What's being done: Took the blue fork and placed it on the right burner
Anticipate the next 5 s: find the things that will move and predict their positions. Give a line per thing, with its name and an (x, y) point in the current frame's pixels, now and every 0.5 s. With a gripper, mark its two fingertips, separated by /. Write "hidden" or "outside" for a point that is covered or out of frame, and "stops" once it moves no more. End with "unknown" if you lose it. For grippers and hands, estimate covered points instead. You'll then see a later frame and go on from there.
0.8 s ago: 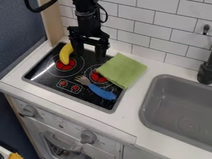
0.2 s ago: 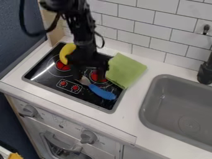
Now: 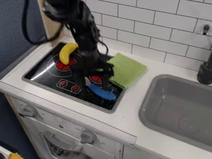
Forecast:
blue-handled fork: (96, 88) (96, 90) (96, 91) (97, 89) (93, 90) (87, 74) (75, 58) (55, 46) (56, 53) (72, 56) (90, 61)
yellow toy banana: (67, 52) (67, 52) (67, 52) (67, 52) (67, 52) (67, 52) (67, 52) (67, 52) (68, 52) (74, 49) (80, 48)
green folded cloth: (122, 70) (122, 70) (122, 70) (122, 70) (122, 70) (122, 70) (122, 70) (122, 70) (122, 70) (122, 70) (127, 70)
black robot gripper: (82, 89)/(106, 89) (91, 97)/(113, 92) (96, 101)/(118, 94) (96, 101)/(112, 96) (92, 103)/(106, 98) (87, 86)/(99, 79) (75, 68)/(87, 61) (57, 57)/(67, 47) (59, 63)/(68, 53) (73, 64)/(84, 56) (90, 68)/(100, 60)

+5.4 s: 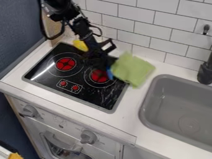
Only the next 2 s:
blue-handled fork: (104, 66) (103, 69) (103, 72) stops
black robot gripper: (103, 72)/(112, 65) (101, 72)/(112, 64) (98, 72)/(113, 63) (91, 64)/(112, 59) (85, 56)/(110, 54)

